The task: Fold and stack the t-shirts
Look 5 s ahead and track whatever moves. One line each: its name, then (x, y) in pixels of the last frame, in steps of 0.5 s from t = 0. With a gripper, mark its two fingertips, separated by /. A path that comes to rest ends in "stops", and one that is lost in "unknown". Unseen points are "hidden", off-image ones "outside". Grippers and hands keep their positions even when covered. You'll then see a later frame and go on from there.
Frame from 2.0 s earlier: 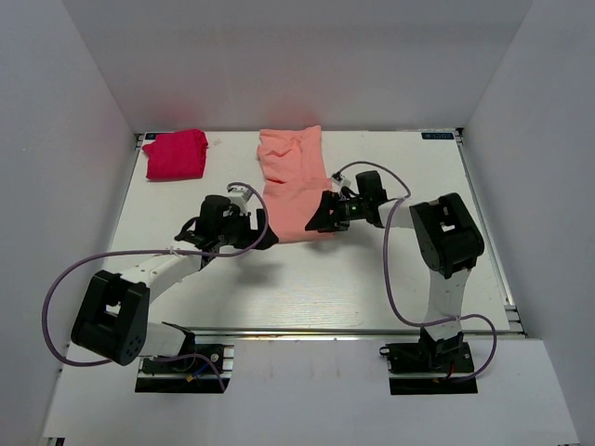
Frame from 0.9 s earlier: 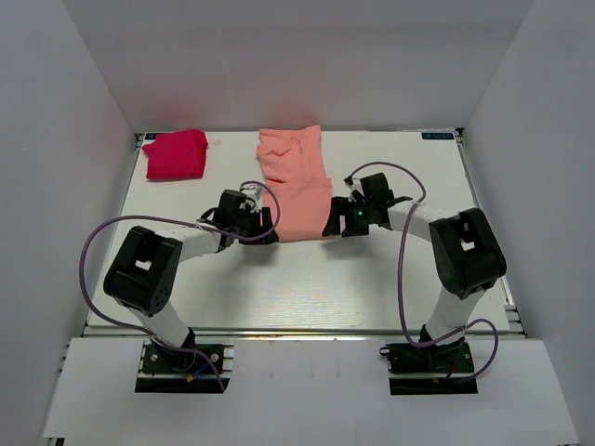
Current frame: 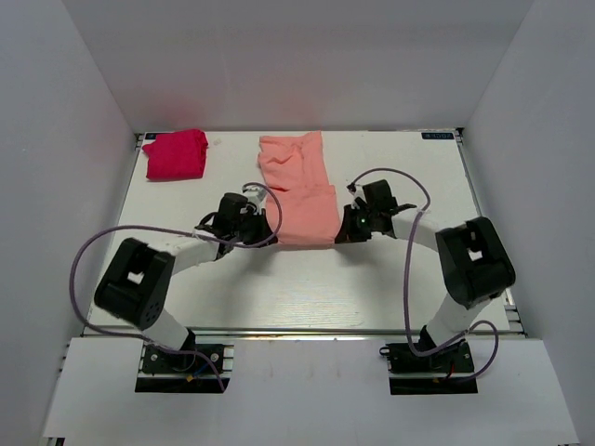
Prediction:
salmon pink t-shirt: (299, 191) (297, 205) (295, 202) (294, 199) (292, 197) (290, 190) stops
robot's left gripper: (277, 240)/(277, 240) (277, 247)/(277, 247) (269, 219)/(269, 219) (262, 186)/(262, 186) (260, 175)/(260, 175) (262, 170)/(262, 170) (250, 164)/(272, 157) (265, 157)/(286, 152) (268, 174)/(287, 168) (271, 168)/(290, 163) (255, 153)/(278, 149)
robot's right gripper: (336, 241)/(336, 241) (343, 242)/(343, 242) (325, 203)/(325, 203) (324, 183)/(324, 183) (321, 170)/(321, 170) (317, 161)/(317, 161) (310, 151)/(322, 155) (311, 153)/(324, 156) (298, 201)/(305, 207) (302, 205)/(312, 210) (320, 197)/(337, 195)

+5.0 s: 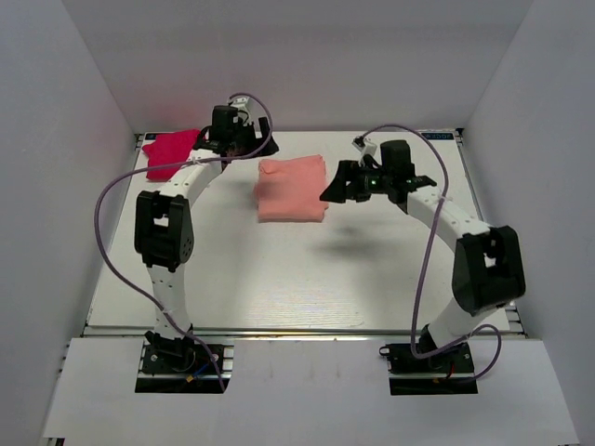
salmon pink t-shirt: (292, 190) (292, 190) (291, 189) (280, 184) (237, 155) (201, 141) (180, 139) (173, 148) stops
robot's left gripper: (255, 153)/(278, 149) (254, 191)/(278, 189) (267, 191)/(276, 190) (263, 181)/(264, 181) (224, 138)/(225, 139) (190, 121)/(192, 122) (166, 128)/(167, 128) (134, 144)/(161, 142) (147, 130)/(175, 128) (243, 189)/(270, 192) (275, 225)/(304, 235)
robot's right gripper: (320, 197)/(337, 195) (335, 209)/(356, 208) (339, 214)/(361, 213) (343, 226)/(366, 225) (346, 224)/(369, 223) (345, 223)/(368, 223) (341, 219)/(364, 220) (340, 218)/(362, 219) (344, 217)/(366, 217) (354, 236)/(377, 236) (362, 245)/(387, 245)

